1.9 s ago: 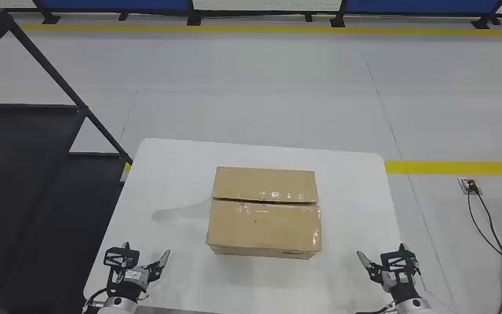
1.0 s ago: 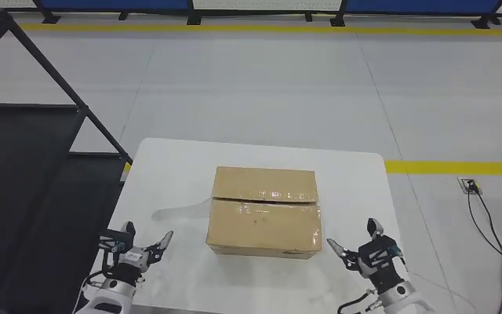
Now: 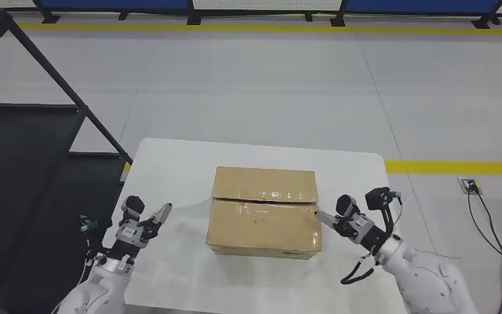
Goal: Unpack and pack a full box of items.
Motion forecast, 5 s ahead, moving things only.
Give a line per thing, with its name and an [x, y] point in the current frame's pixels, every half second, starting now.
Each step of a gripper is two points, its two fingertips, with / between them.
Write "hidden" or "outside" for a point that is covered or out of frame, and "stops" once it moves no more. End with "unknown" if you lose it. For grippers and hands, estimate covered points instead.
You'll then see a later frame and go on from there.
robot's left gripper: [133, 198]/[172, 206] [136, 198]/[171, 206] [154, 198]/[188, 213] [181, 225]/[208, 264] [190, 231]/[215, 269] [190, 231]/[216, 269] [191, 232]/[217, 269] [191, 234]/[217, 271] [194, 238]/[220, 275] [167, 220]/[195, 252] [152, 221]/[181, 249]
robot's right gripper: [314, 214]/[340, 199] [310, 216]/[320, 206] [330, 255]/[311, 226] [312, 307]/[305, 261] [326, 242]/[312, 227] [311, 214]/[304, 221] [304, 171]/[299, 185] [288, 137]/[303, 149] [282, 141]/[301, 152] [259, 194]/[269, 193] [241, 211]/[261, 215]

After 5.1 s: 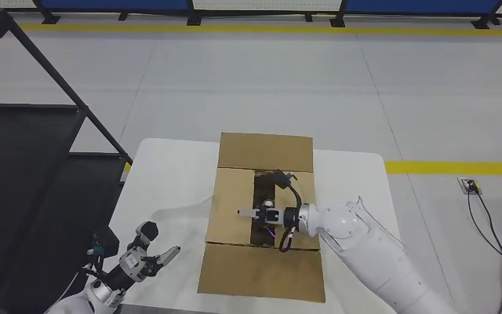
robot's left gripper: [151, 222]/[180, 250] [168, 226]/[198, 264] [185, 214]/[221, 244] [172, 210]/[211, 230] [139, 220]/[177, 231] [138, 227]/[174, 231] [115, 204]/[155, 215] [196, 191]/[230, 225] [240, 196]/[273, 220] [262, 225]/[285, 232] [280, 221]/[300, 223]
robot's right gripper: [238, 211]/[257, 216] [234, 198]/[240, 209] [219, 188]/[222, 199] [224, 193]/[222, 200] [268, 198]/[257, 198] [297, 203]/[280, 200] [313, 207]/[291, 202] [374, 221]/[347, 208] [409, 228]/[380, 221] [423, 230]/[392, 223] [440, 234]/[406, 227]

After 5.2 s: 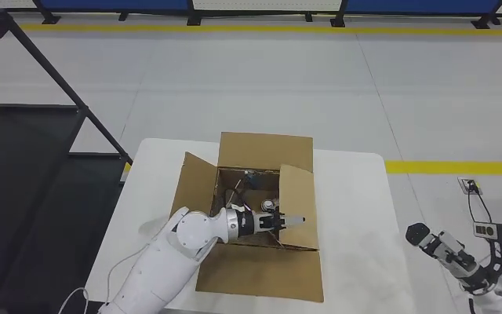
small spray can: [267, 209] [267, 209] [267, 209] hidden [267, 209] [267, 209] [267, 209] [267, 209] [267, 209] [290, 204] [346, 192]
robot's left gripper: [284, 215]/[304, 219] [315, 206]/[341, 220] [331, 215]/[367, 226] [339, 206]/[375, 217] [285, 176]/[309, 188] [168, 193]/[168, 207] [136, 227]/[121, 245] [140, 229]/[122, 249] [153, 224]/[139, 239] stops
robot's right gripper: [445, 234]/[409, 227] [491, 235]/[442, 227] outside/[463, 232] outside/[471, 223] [472, 208]/[437, 193] [317, 231]/[332, 199] [251, 228]/[282, 195] [250, 220]/[283, 190] [250, 218]/[281, 193] [259, 207]/[269, 201] [299, 181]/[312, 175]

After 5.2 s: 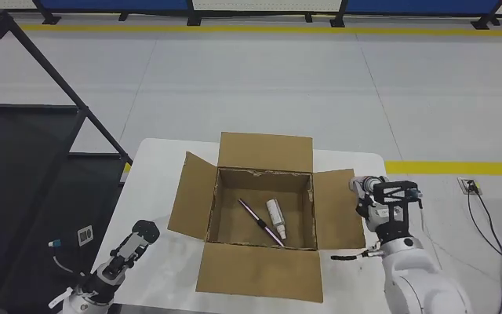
small spray can: [369, 188] [382, 215] [382, 224] [382, 224] hidden hidden [382, 224] [382, 224] [382, 224] hidden hidden
small white bottle: [277, 218] [274, 219] [273, 219] [273, 219] [273, 219] [273, 219] [273, 219] [273, 212] [307, 213] [375, 228] [370, 244]
robot's left gripper: [152, 223]/[137, 237] [152, 223]/[137, 237] [152, 223]/[137, 237] [152, 223]/[137, 237] [118, 215]/[89, 228] [114, 214]/[83, 227] stops
robot's right gripper: [356, 180]/[373, 179] [385, 214]/[398, 215] [370, 220]/[399, 223] [356, 199]/[412, 190] [256, 205]/[290, 175] [254, 217]/[286, 196] [260, 216]/[283, 203] [260, 208]/[268, 204] [287, 190]/[297, 185] [374, 227]/[385, 227] [358, 247]/[367, 246]

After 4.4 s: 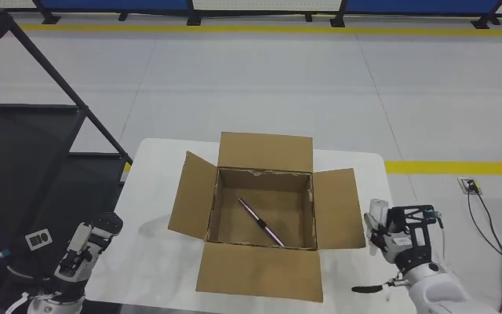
small white bottle: [376, 225] [371, 241] [366, 257] [365, 257] [365, 257] hidden hidden hidden hidden [366, 256] [366, 256]
metal rod with black band: [261, 223] [261, 223] [261, 223] [261, 223] [261, 223] [261, 223] [261, 223] [262, 222] [264, 219] [267, 216] [307, 224]
robot's left gripper: [114, 214]/[83, 227] [114, 214]/[83, 227] [114, 214]/[83, 227] [114, 214]/[83, 227] [114, 214]/[83, 227] [75, 215]/[30, 227] [69, 215]/[22, 227] stops
robot's right gripper: [367, 214]/[379, 213] [360, 248]/[369, 247] [355, 246]/[373, 244] [358, 244]/[378, 242] [348, 218]/[406, 203] [243, 210]/[274, 177] [240, 226]/[267, 200] [249, 224]/[263, 212] [256, 228]/[265, 220] [260, 213]/[261, 213] [281, 196]/[282, 195]

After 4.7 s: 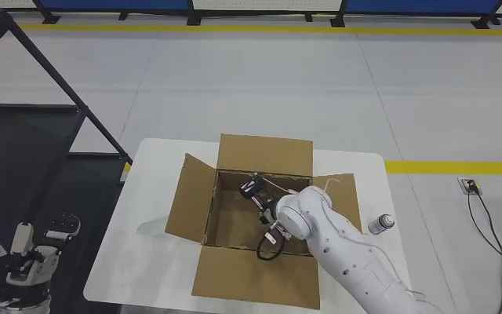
metal rod with black band: [267, 215] [333, 230] [398, 246] [395, 264] [392, 260] [387, 255] stops
robot's right gripper: [263, 212]/[263, 211] [325, 179]/[327, 178] [405, 234]/[407, 234] [390, 262]/[391, 263] [390, 256]/[391, 257] [382, 249]/[391, 252] [394, 234]/[413, 243] [374, 212]/[385, 210] [354, 208]/[362, 205] [345, 209]/[353, 206] [336, 206]/[345, 202]

